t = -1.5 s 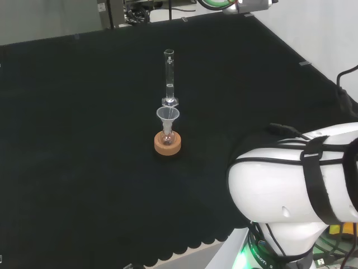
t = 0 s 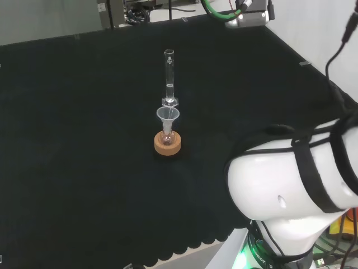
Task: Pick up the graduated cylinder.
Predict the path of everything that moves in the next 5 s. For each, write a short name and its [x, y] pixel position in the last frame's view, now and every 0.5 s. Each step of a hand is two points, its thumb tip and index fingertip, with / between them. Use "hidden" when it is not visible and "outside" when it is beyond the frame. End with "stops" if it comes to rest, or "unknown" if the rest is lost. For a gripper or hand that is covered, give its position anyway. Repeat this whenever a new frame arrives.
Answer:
black and white robot hand: outside outside [183, 23]/[189, 6] [182, 25]/[186, 8] [181, 46]/[185, 28] [185, 61]/[186, 43] [182, 68]/[182, 49] [178, 69]/[176, 50] [177, 75]/[173, 56] [173, 77]/[169, 57] [169, 79]/[165, 59]

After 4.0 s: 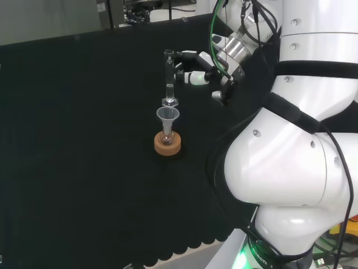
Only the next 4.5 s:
glass graduated cylinder: [169, 79] [169, 79] [169, 79] [169, 79] [169, 79] [169, 79] [169, 79] [169, 78] [170, 77] [177, 68]
black and white robot hand: [177, 75]/[173, 56] [173, 77]/[169, 57] [169, 79]/[165, 59] [165, 80]/[162, 60] [165, 81]/[161, 63] [164, 82]/[161, 66] [164, 81]/[161, 68] [164, 81]/[161, 71] [163, 78]/[162, 71] [169, 69]/[167, 62]

